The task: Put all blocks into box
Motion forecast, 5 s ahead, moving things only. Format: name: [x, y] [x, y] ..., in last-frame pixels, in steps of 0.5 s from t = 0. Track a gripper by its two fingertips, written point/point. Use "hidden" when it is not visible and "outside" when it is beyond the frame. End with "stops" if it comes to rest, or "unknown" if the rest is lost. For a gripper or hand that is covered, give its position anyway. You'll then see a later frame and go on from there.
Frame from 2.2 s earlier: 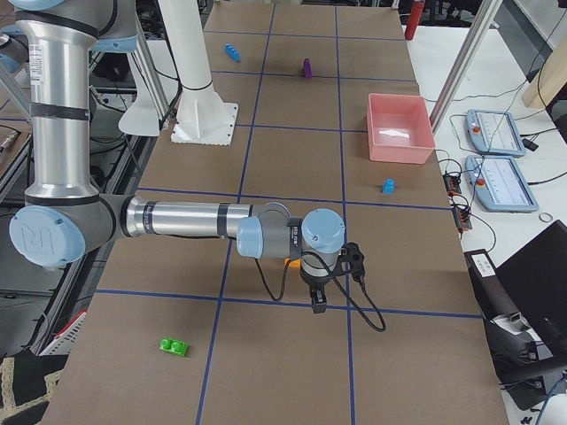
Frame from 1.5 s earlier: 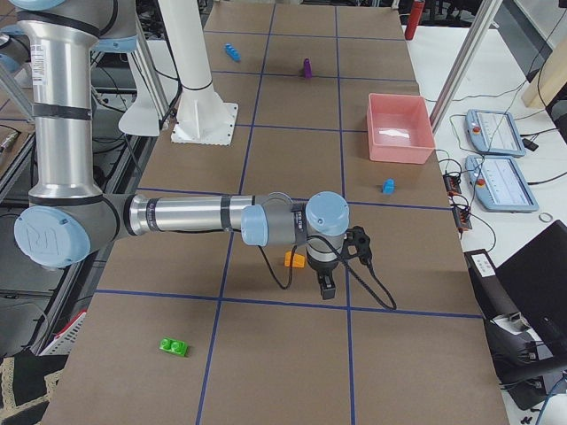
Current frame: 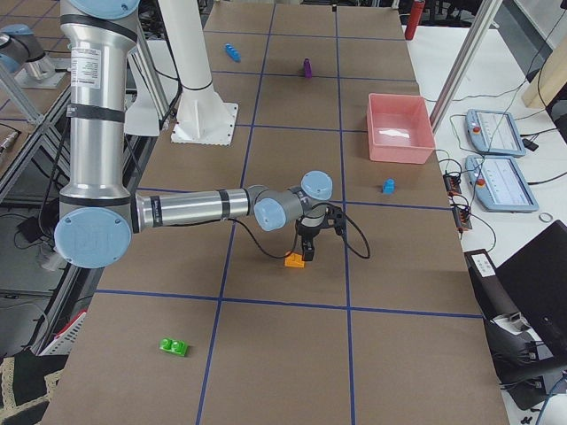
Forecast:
orange block: [295, 260] [295, 260] [311, 244] [329, 226] [347, 205] [368, 170] [387, 139] [402, 118] [411, 106] [412, 109] [411, 115]
robot's left gripper: [334, 5]/[333, 12] [336, 6]/[335, 13] [338, 9]/[337, 16] [334, 25]/[331, 32] [325, 41]/[319, 48] [319, 52]/[307, 58] [320, 56]/[306, 62] [317, 61]/[303, 67] [315, 65]/[301, 71] [310, 68]/[305, 70] [307, 62]/[302, 64]
robot's right gripper: [301, 237]/[304, 260] [293, 247]/[295, 269] [291, 255]/[292, 265] [309, 239]/[310, 248] [347, 198]/[348, 207] [374, 154]/[374, 164] [383, 127]/[381, 136] [401, 110]/[399, 118] [409, 103]/[408, 111] [411, 110]/[411, 117] [407, 112]/[408, 120]

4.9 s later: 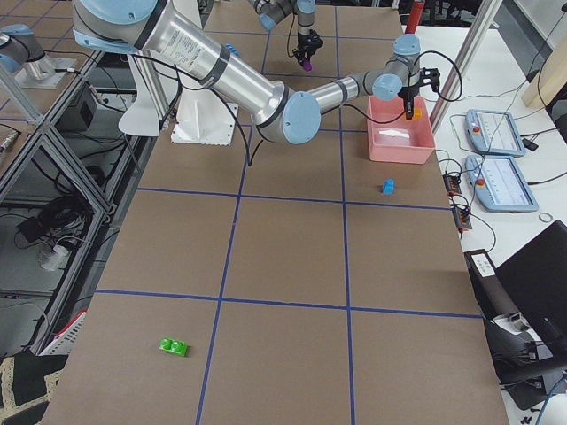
orange block: [413, 112] [402, 128] [395, 138] hidden hidden hidden hidden hidden hidden [395, 138] [395, 138]
purple block: [306, 63] [315, 54] [333, 52] [365, 60] [398, 69] [410, 84] [404, 104] [398, 125] stops
small blue block: [388, 187] [388, 187] [388, 187] [388, 187] [388, 187] [388, 187] [388, 187] [388, 187] [401, 165] [412, 145] [410, 142]
robot's left gripper: [308, 64]/[303, 66] [313, 50]/[308, 52] [334, 53]/[331, 56] [371, 65]/[370, 67] [405, 68]/[405, 71] [413, 79]/[413, 82] [410, 89]/[411, 94] [409, 84]/[411, 95] [407, 78]/[409, 88] [374, 54]/[371, 67] [336, 35]/[328, 46]
robot's right gripper: [408, 113]/[409, 120] [407, 102]/[409, 119] [400, 111]/[404, 128] [388, 149]/[397, 165] [387, 167]/[397, 183] [385, 175]/[393, 190] [381, 182]/[389, 195] [387, 183]/[390, 190] [401, 165]/[404, 171] [412, 135]/[414, 142] [415, 124]/[416, 129]

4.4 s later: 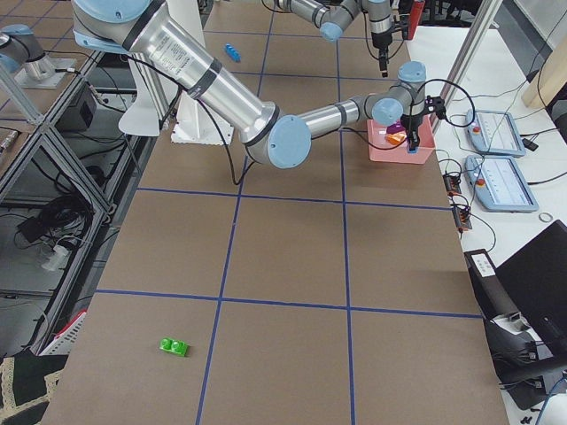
robot's left gripper: [385, 62]/[383, 74] [345, 39]/[338, 50] [316, 25]/[307, 35] [299, 21]/[289, 30] [277, 28]/[267, 35] [258, 34]/[247, 41] [247, 40]/[236, 48] [239, 44]/[228, 51] [238, 46]/[227, 53] [236, 48]/[227, 54] [234, 52]/[228, 55]
robot's right gripper: [410, 142]/[412, 149] [415, 125]/[417, 131] [411, 119]/[412, 125] [407, 109]/[410, 123] [406, 101]/[409, 116] [392, 101]/[394, 116] [364, 129]/[368, 144] [342, 144]/[346, 159] [336, 157]/[341, 172] [332, 166]/[338, 182] [324, 184]/[332, 201]

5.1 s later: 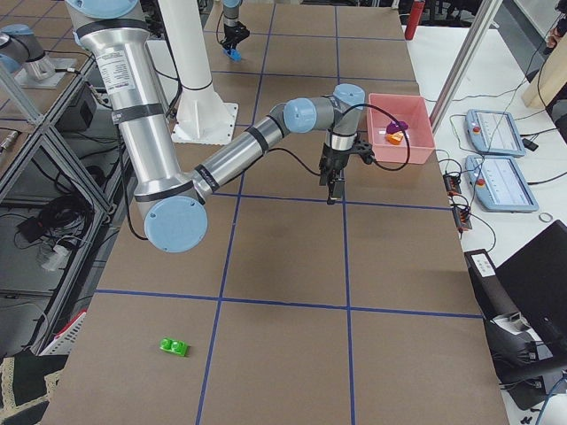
long blue block: [232, 52] [233, 47] [235, 41] [257, 39] [290, 38] [329, 37] [368, 36] [384, 39] [391, 45] [396, 71] [399, 99]
robot's left gripper: [233, 52]/[229, 55] [232, 50]/[228, 52] [235, 39]/[232, 41] [257, 38]/[255, 39] [296, 37]/[295, 37] [343, 32]/[344, 32] [379, 32]/[380, 32] [387, 36]/[389, 35] [390, 42]/[392, 42] [399, 73]/[401, 74] [398, 95]/[399, 97]
robot's right gripper: [323, 186]/[331, 203] [308, 202]/[317, 221] [284, 232]/[293, 256] [251, 281]/[257, 311] [217, 309]/[219, 342] [194, 329]/[193, 363] [187, 333]/[182, 367] [186, 329]/[181, 362] [183, 327]/[176, 359] stops

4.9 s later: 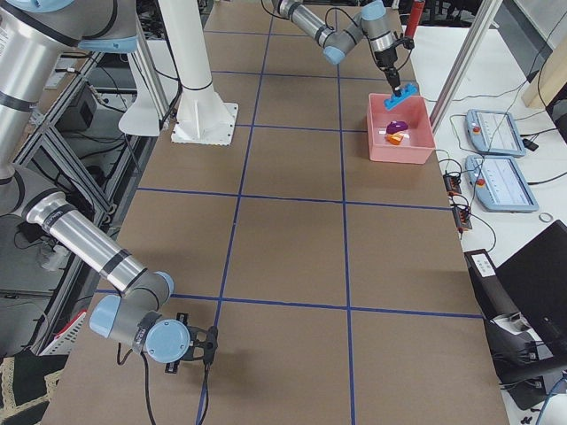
long blue block: [400, 97] [393, 113] [386, 130] [381, 143] [381, 143] hidden hidden hidden [381, 143] stops
green block: hidden hidden hidden hidden [283, 261] [336, 187] [362, 152] [380, 128] [395, 108] [380, 131] [381, 133]
robot's left gripper: [397, 93]/[399, 95] [399, 97]/[402, 100] [399, 91]/[405, 97] [400, 88]/[405, 93] [392, 65]/[398, 70] [374, 28]/[376, 36] [353, 8]/[351, 18] outside/[335, 9] outside/[319, 5] stops
robot's right gripper: [183, 327]/[177, 358] [184, 331]/[178, 354] [191, 333]/[188, 345] [213, 310]/[210, 322] [286, 259]/[285, 270] [351, 179]/[350, 189] [382, 120]/[381, 127] [404, 100]/[403, 107] [402, 99]/[402, 106] [401, 94]/[403, 105] [405, 92]/[415, 106]

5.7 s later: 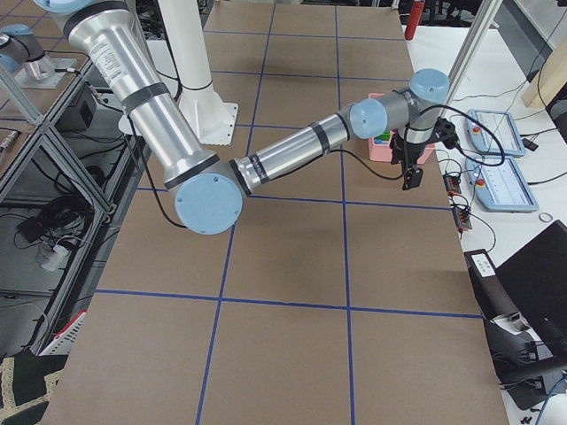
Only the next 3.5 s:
robot's right gripper: [394, 167]/[405, 190] [372, 213]/[382, 240] [336, 257]/[341, 290] [302, 284]/[302, 319] [299, 274]/[298, 306] stops

